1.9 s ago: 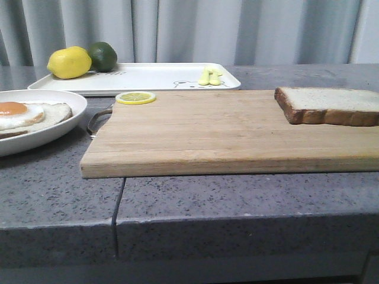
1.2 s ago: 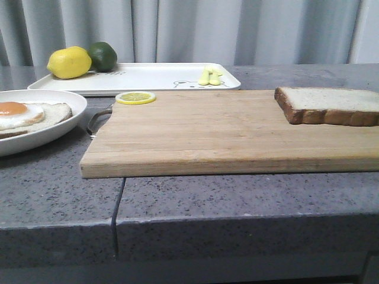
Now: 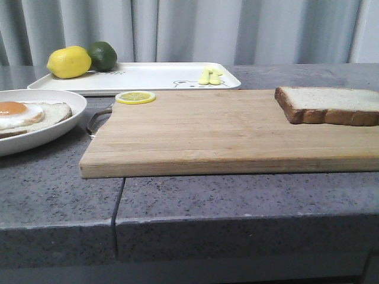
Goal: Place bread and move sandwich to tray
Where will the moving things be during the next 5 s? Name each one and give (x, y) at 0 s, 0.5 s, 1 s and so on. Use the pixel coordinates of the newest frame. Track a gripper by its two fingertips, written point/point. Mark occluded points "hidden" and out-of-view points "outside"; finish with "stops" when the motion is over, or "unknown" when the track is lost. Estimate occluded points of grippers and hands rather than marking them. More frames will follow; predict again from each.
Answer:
plain bread slice: (332, 106) (332, 106) (332, 106) (332, 106) (332, 106) (332, 106) (332, 106) (329, 105) (327, 103) (309, 42) (155, 12)

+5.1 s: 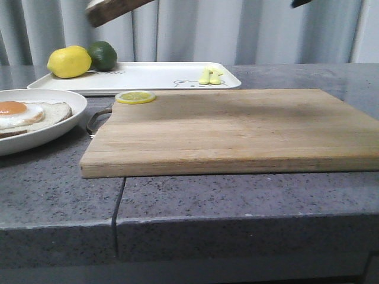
plain bread slice: (117, 8) (52, 40) (23, 74) (22, 79) (22, 85) (21, 90) (30, 93) stops
robot's right gripper: outside (96, 12)/(103, 22) (49, 54)/(56, 64) (48, 70)/(55, 79) (46, 74)/(53, 84) (46, 69)/(58, 85) (54, 48)/(78, 78) outside outside outside outside

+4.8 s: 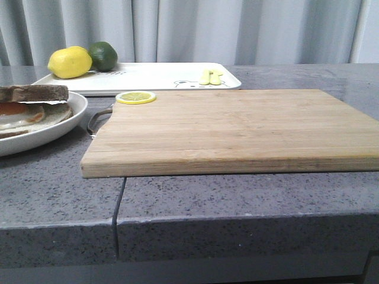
plain bread slice: (30, 93) (30, 93) (30, 93) (30, 93) (30, 93) (32, 94) (34, 94) (35, 94) (36, 88) (46, 26) (86, 6)
round white plate: (33, 122) (33, 122) (33, 122) (33, 122) (33, 122) (33, 122) (35, 122) (36, 121) (39, 119) (47, 59) (81, 30)
fried egg: (15, 115) (15, 115) (15, 115) (15, 115) (15, 115) (15, 115) (16, 114) (17, 113) (18, 108) (31, 47) (74, 21)
sandwich base bread slice: (28, 121) (28, 121) (28, 121) (28, 121) (28, 121) (28, 121) (30, 121) (32, 121) (33, 119) (43, 57) (83, 29)

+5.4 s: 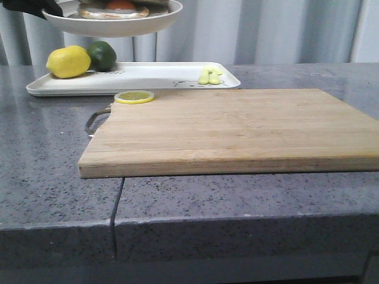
plain bread slice: (123, 1) (134, 15) (147, 36) (147, 48) (145, 54) (144, 57) stops
round white plate: (113, 17) (130, 36) (144, 55) (143, 67) (141, 72) (140, 74) stops
fried egg: (114, 10) (131, 30) (146, 50) (145, 61) (142, 67) (142, 70) stops
sandwich base bread slice: (120, 16) (136, 35) (150, 54) (148, 65) (146, 71) (146, 74) stops
robot's left gripper: (59, 14)/(60, 13) (86, 37)/(87, 36) (107, 60)/(108, 60) (105, 70)/(106, 69) (102, 74)/(103, 74) (101, 76)/(102, 75) (97, 77)/(106, 70) (92, 77)/(102, 69) (69, 33)/(81, 28) outside outside

